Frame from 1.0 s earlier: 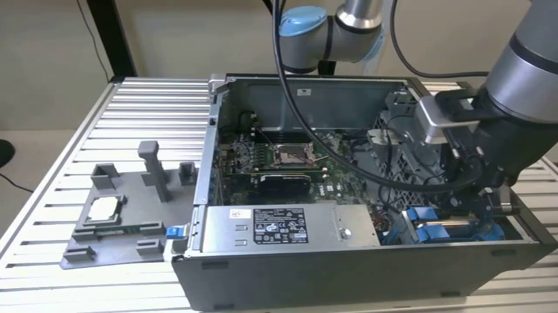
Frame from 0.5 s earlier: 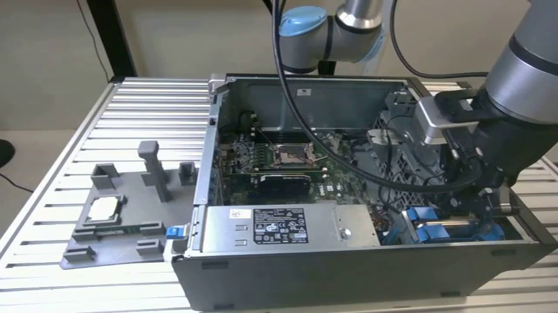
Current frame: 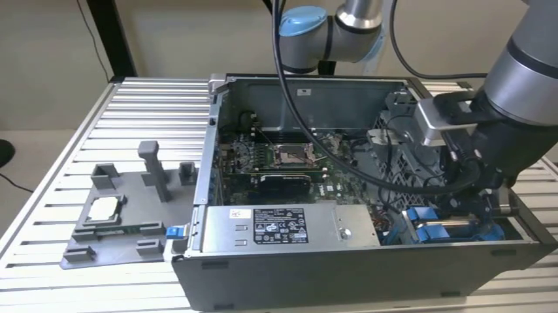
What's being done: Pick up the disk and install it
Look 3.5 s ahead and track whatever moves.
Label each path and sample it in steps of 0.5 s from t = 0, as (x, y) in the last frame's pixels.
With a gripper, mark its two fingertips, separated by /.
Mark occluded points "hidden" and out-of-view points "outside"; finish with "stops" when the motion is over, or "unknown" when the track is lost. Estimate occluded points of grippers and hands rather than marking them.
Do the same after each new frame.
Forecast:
gripper: (448, 203)/(448, 203) (449, 203)/(449, 203) (448, 204)/(448, 204) (448, 204)/(448, 204) (447, 206)/(447, 206) (447, 206)/(447, 206) (438, 175)/(464, 230) (445, 166)/(472, 221)

